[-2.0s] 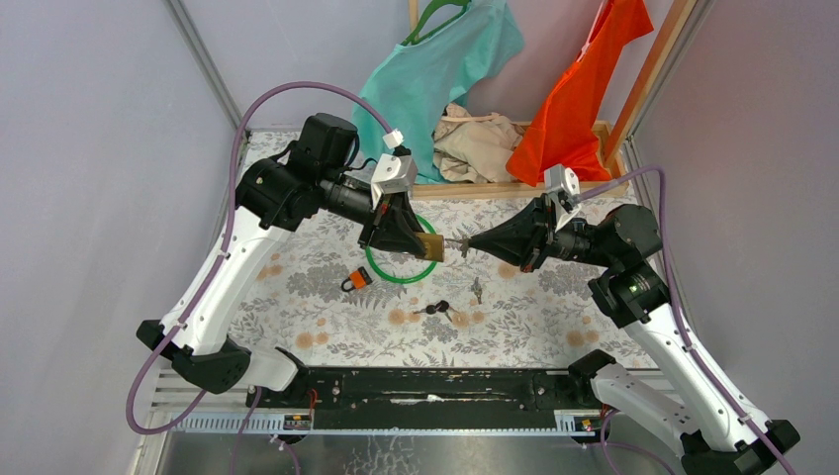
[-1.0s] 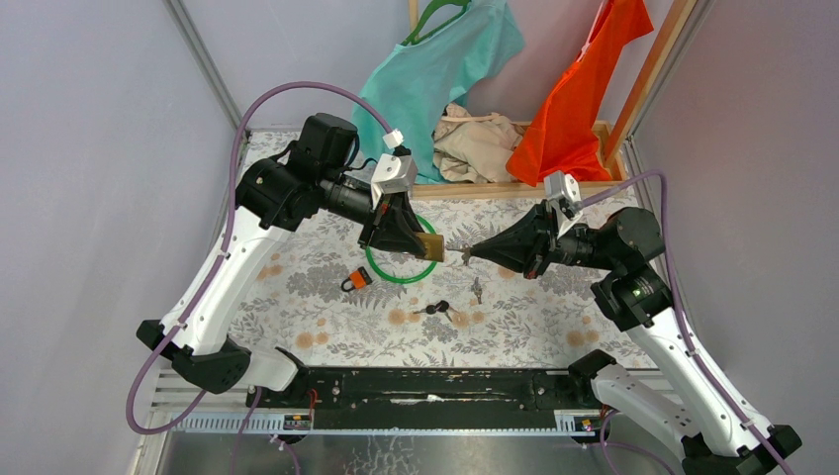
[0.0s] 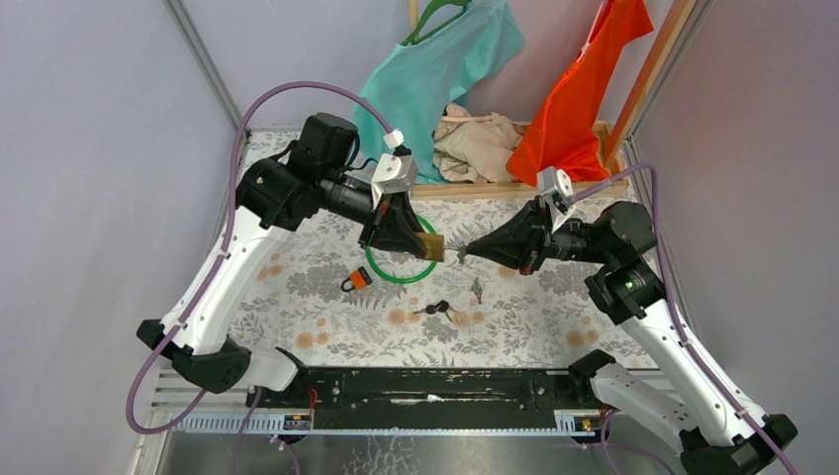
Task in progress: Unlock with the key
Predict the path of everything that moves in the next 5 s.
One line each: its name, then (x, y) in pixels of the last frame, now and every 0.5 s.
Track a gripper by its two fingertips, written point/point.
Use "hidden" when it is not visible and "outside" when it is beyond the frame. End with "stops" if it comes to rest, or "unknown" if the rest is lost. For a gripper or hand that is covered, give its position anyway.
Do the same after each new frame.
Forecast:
silver padlock keys on a ring: (459, 253) (453, 251) (441, 253) (435, 256) (456, 270) (456, 272) (450, 261) (450, 263) (456, 251) (458, 247) (461, 244)
robot's left gripper: (431, 245)/(429, 250) (431, 245)/(430, 249) (425, 245)/(424, 250) (415, 244)/(414, 249) (435, 255)/(435, 260) (437, 256)/(436, 261) (433, 253)/(433, 258) (428, 242)/(428, 268) (407, 251)/(408, 270) (403, 251)/(403, 251) (409, 247)/(409, 247)
robot's right gripper: (467, 246)/(467, 246) (458, 246)/(458, 246) (442, 245)/(442, 245) (435, 246)/(435, 246) (449, 246)/(453, 223) (439, 256)/(439, 236) (433, 249)/(433, 246) (431, 246)/(431, 243) (437, 237)/(438, 235) stops

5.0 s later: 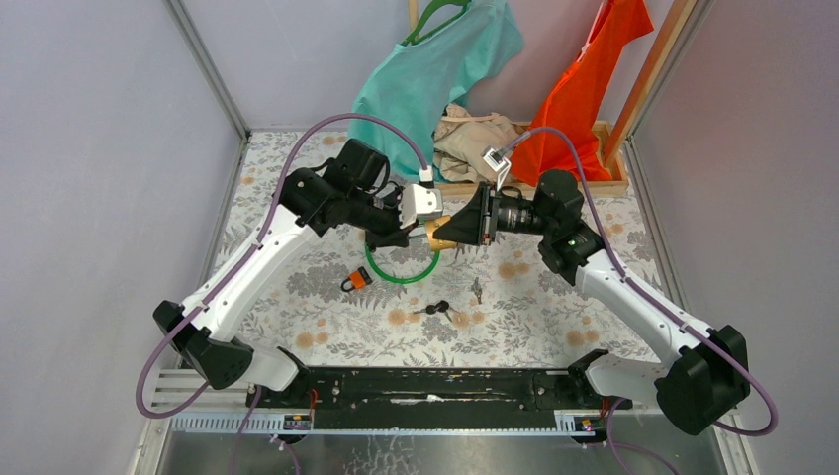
brass padlock: (433, 235) (462, 224) (475, 222) (477, 244) (479, 250) (482, 252) (482, 252) (482, 252) (482, 252) (482, 252) hidden
silver padlock keys on a ring: (461, 244) hidden hidden hidden hidden (502, 268) hidden hidden hidden hidden hidden
robot's left gripper: (408, 242)/(408, 242) (415, 201)/(415, 221) (402, 209)/(412, 239) (378, 207)/(391, 231) (368, 223)/(381, 248) (355, 243)/(367, 271) (326, 211)/(352, 232) (320, 205)/(349, 225) (327, 210)/(354, 229) (342, 219)/(366, 236) (342, 217)/(365, 235)
robot's right gripper: (434, 233)/(434, 231) (445, 219)/(447, 222) (479, 220)/(483, 222) (478, 243)/(483, 245) (478, 248)/(485, 251) (480, 233)/(509, 239) (472, 276)/(492, 274) (473, 287)/(480, 286) (474, 286)/(474, 286) (459, 279)/(483, 277) (463, 283)/(474, 282)

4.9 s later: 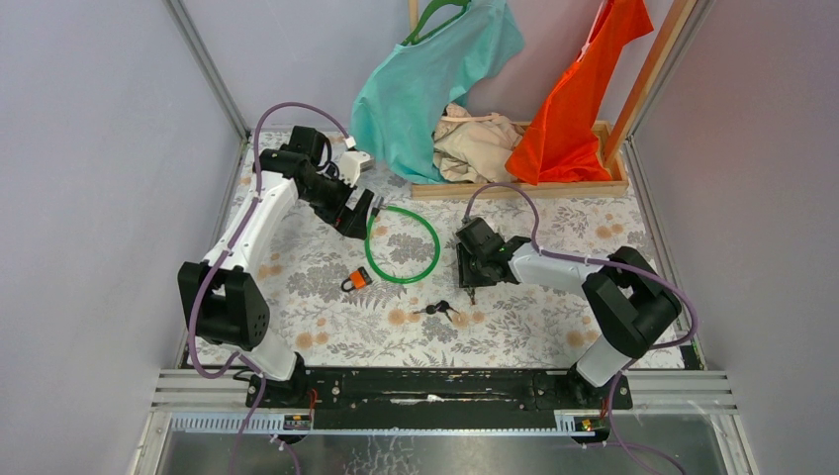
small grey metal keys: (472, 291) (472, 292) (472, 293) (442, 291) (424, 294) (423, 293) (422, 287) (425, 284) (415, 277) hidden hidden
robot's left gripper: (342, 217)/(365, 235) (341, 213)/(364, 231) (341, 213)/(364, 232) (384, 250)/(388, 274) (411, 276)/(408, 291) (416, 282)/(415, 285) (415, 282)/(415, 282) (417, 277)/(417, 277) (406, 271)/(406, 271) (392, 246)/(392, 246) (430, 238)/(430, 238)
robot's right gripper: (462, 283)/(475, 282) (467, 286)/(477, 284) (471, 285)/(471, 285) (425, 283)/(425, 282) (417, 285)/(417, 285) (417, 284)/(417, 284) (416, 287)/(421, 268) (428, 265)/(430, 248) (429, 262)/(432, 244) (470, 215)/(486, 201) (457, 232)/(468, 212)

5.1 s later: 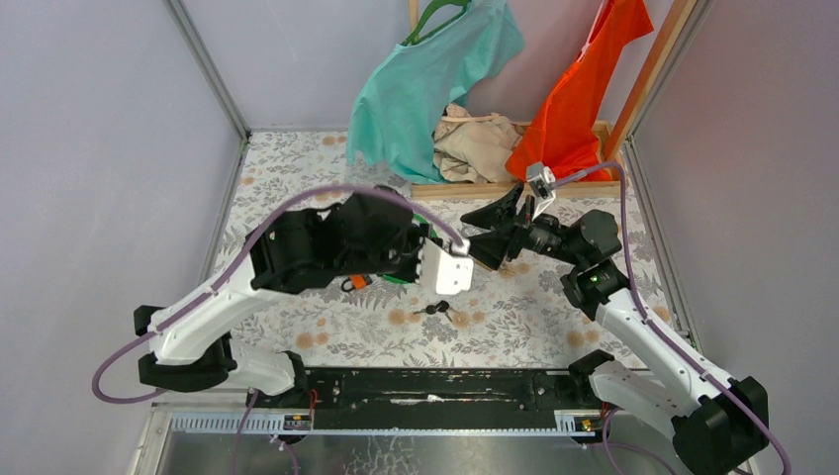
small grey metal keys: hidden (436, 286) (439, 282) (438, 276) (439, 262) (438, 258) (454, 245) (466, 245) (470, 242) stops
green cable lock: (401, 244) (401, 244) (401, 244) (401, 244) (401, 244) (401, 244) (401, 244) (401, 245) (400, 246) (405, 242) (423, 240)
robot's left gripper: (427, 244)/(427, 244) (425, 280)/(425, 280) (428, 270)/(428, 270) (430, 254)/(430, 254) (429, 251)/(429, 251) (420, 240)/(426, 257) (365, 218)/(383, 223) (365, 209)/(382, 212) (366, 212)/(375, 213) (376, 213)/(376, 213) (396, 188)/(396, 188)
robot's right gripper: (456, 240)/(462, 216) (457, 252)/(454, 226) (450, 265)/(445, 246) (443, 265)/(441, 256) (442, 254)/(442, 254) (443, 247)/(443, 247) (459, 238)/(459, 238) (475, 238)/(475, 238) (477, 237)/(477, 237) (476, 234)/(476, 234) (472, 229)/(472, 229)

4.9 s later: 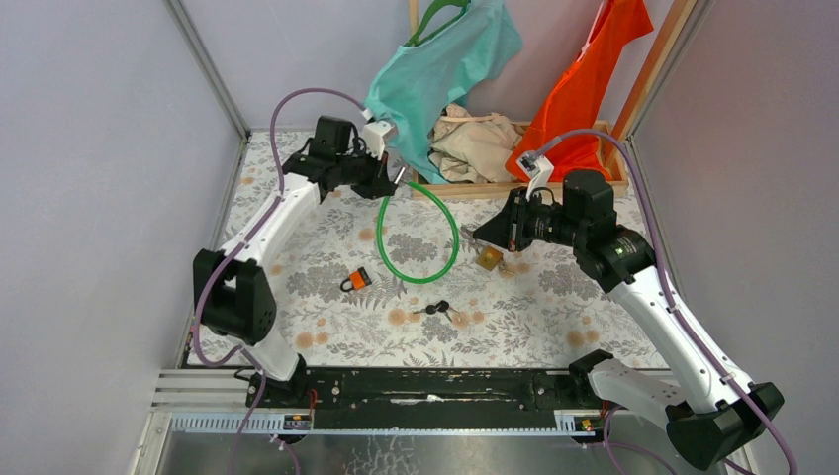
small grey metal keys: (471, 237) (456, 244) (481, 252) (494, 283) (492, 278) (502, 284) (511, 293) (513, 291) (515, 270) (490, 256) (456, 264)
green cable lock: (417, 230) (444, 277) (448, 274) (448, 274) (448, 274) (448, 274) (450, 274) (451, 272) (450, 244) (396, 244) (368, 274)
black-headed keys: (437, 310) (442, 315) (447, 314) (447, 314) (447, 314) (447, 314) (448, 314) stops
robot's left gripper: (391, 189)/(391, 189) (401, 225)/(401, 225) (415, 230)/(420, 244) (454, 230)/(453, 247) (466, 239)/(463, 255) (473, 235)/(470, 252) (474, 239)/(472, 250) (476, 239)/(476, 242) (473, 203)/(473, 206) (424, 199)/(423, 203) (390, 237)/(389, 242)
robot's right gripper: (476, 232)/(476, 232) (454, 242)/(454, 242) (485, 243)/(485, 243) (495, 272)/(495, 272) (494, 268)/(494, 268) (499, 272)/(499, 272) (513, 281)/(513, 281) (516, 280)/(516, 280) (519, 265)/(519, 265) (495, 246)/(495, 246) (460, 252)/(460, 252)

